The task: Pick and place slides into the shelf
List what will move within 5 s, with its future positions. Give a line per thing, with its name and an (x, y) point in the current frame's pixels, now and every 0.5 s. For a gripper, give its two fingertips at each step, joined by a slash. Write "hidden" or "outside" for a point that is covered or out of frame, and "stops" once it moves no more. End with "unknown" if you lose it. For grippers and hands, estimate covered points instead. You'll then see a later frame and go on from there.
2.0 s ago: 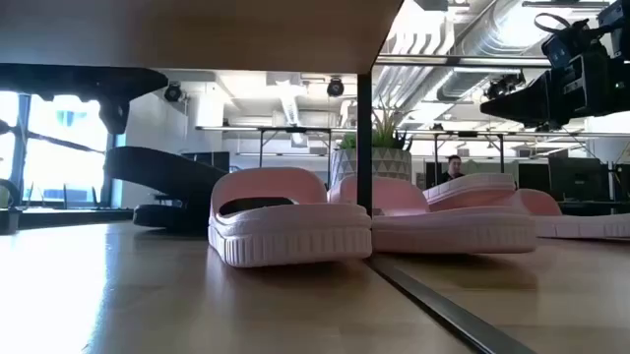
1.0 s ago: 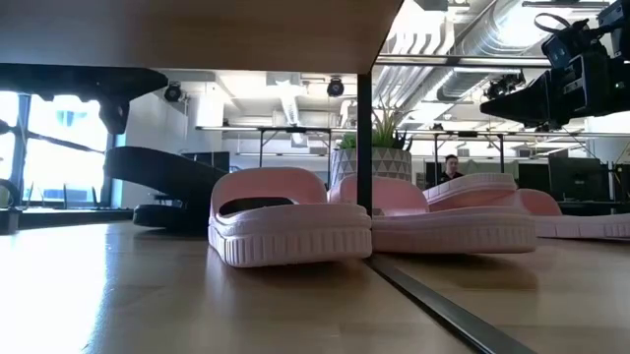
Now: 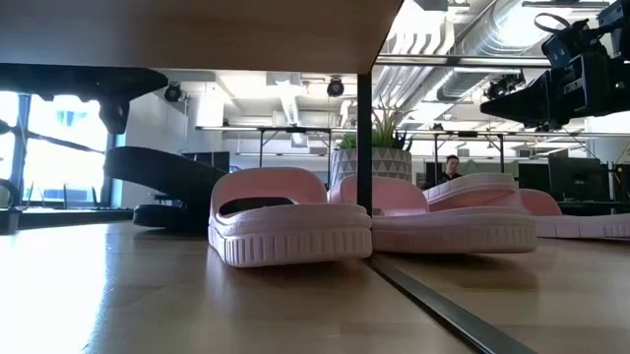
left gripper: (167, 82)/(165, 78) (167, 80)/(165, 75) (169, 62)/(167, 57) (174, 35)/(171, 31) (180, 26)/(177, 21) (189, 36)/(184, 31) (198, 100)/(194, 94) (209, 165)/(212, 159) (209, 196)/(212, 189) stops
right gripper: (480, 106)/(481, 110) (480, 106)/(481, 110) (480, 94)/(481, 99) (480, 77)/(480, 83) stops

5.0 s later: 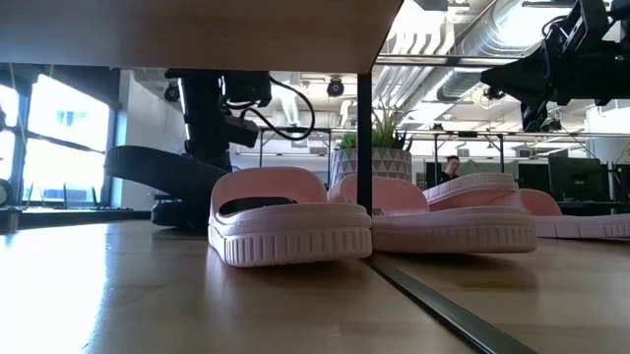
black slide sandal: (200, 207) (191, 148) (141, 103) (75, 132) (39, 163) (34, 185) (34, 205) stops
left gripper: (212, 195)/(215, 192) (199, 135)/(203, 132) (147, 88)/(151, 85) (84, 115)/(88, 112) (39, 138)/(44, 135) (32, 158)/(37, 156) (30, 177)/(37, 175) (52, 139)/(65, 132) (92, 84)/(103, 77) (132, 127)/(138, 121) (132, 168)/(137, 163)

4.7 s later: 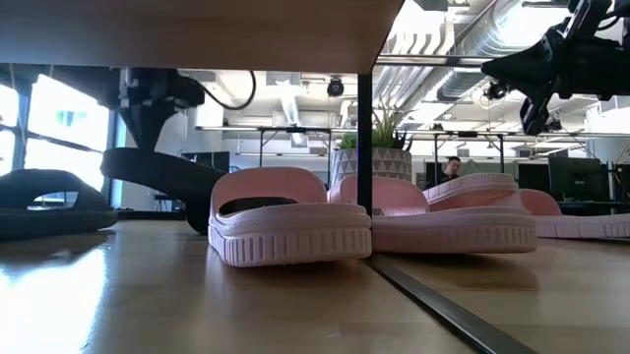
black slide sandal: (34, 209) (31, 209) (27, 209) (24, 208) (17, 210) (10, 211) (6, 211) (6, 211) (6, 211) (4, 212) hidden
black slide sandal: (196, 189) (196, 189) (196, 189) (196, 189) (196, 189) (196, 189) (196, 189) (196, 189) (196, 189) (192, 191) (185, 196)
left gripper: (145, 157)/(149, 152) (126, 174)/(131, 168) (107, 191)/(114, 185) (89, 207)/(96, 201) (90, 191)/(98, 185) (92, 175)/(100, 170) (86, 178)/(94, 172) (68, 208)/(78, 203) (63, 215)/(72, 208) (54, 222)/(63, 215) (45, 223)/(53, 216)

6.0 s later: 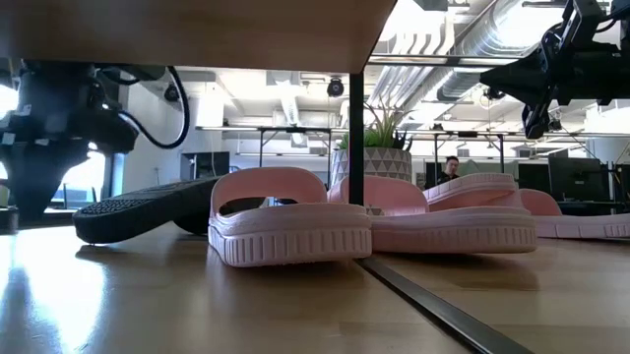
left gripper: (26, 221)/(34, 215) (108, 161)/(123, 163) (190, 101)/(212, 111) (250, 124)/(271, 121) (254, 162)/(272, 154) (225, 174)/(237, 174) (213, 180)/(223, 179) (215, 182)/(228, 176) (218, 182)/(233, 172) (228, 179)/(243, 166) (238, 176)/(252, 160)

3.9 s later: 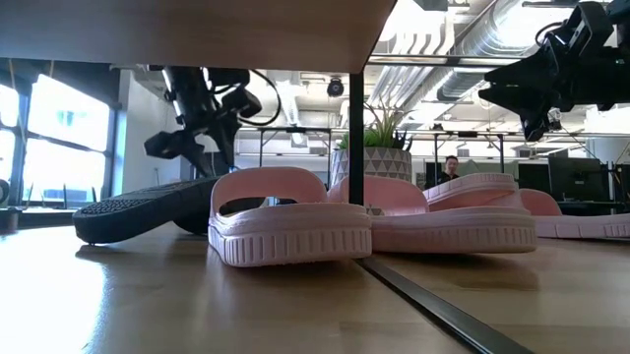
pink slide sandal: (288, 219) (293, 220) (298, 221) (303, 222) (304, 223) (312, 226) (314, 226) (329, 230) stops
left gripper: (216, 183)/(231, 173) (226, 180)/(241, 167) (236, 177)/(250, 161) (244, 175)/(258, 158) (243, 182)/(256, 169) (251, 180)/(270, 161) (252, 180)/(272, 162) (254, 183)/(268, 170) (261, 181)/(280, 165) (259, 181)/(276, 166) (253, 181)/(268, 168)
right gripper: (484, 76)/(478, 92) (484, 76)/(478, 92) (484, 76)/(478, 92) (484, 76)/(478, 92) (484, 76)/(478, 92) (485, 77)/(479, 94) (485, 79)/(479, 97) (485, 79)/(479, 97) (489, 54)/(482, 71) (418, 71)/(414, 81) (350, 110)/(367, 119)

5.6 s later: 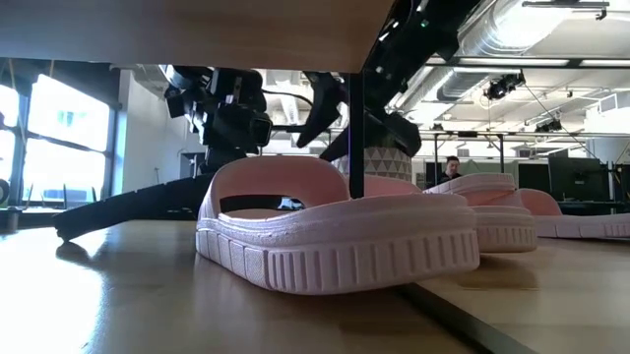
black slide sandal: (168, 203) (169, 200) (168, 199) (170, 198) (185, 170) (207, 113) (222, 84) (232, 81) (236, 80) (233, 82) (231, 84)
left gripper: (246, 183)/(256, 171) (246, 183)/(256, 171) (246, 183)/(256, 171) (247, 178)/(258, 163) (234, 134)/(268, 112) (211, 64)/(251, 45) (195, 36)/(226, 20) (184, 39)/(208, 21) (176, 43)/(196, 23) (175, 46)/(193, 27) (173, 50)/(190, 30)
right gripper: (298, 147)/(320, 159) (299, 160)/(322, 172) (287, 169)/(310, 179) (280, 169)/(295, 178) (281, 146)/(288, 152) (278, 91)/(284, 97) (279, 62)/(286, 68) (285, 58)/(292, 64) stops

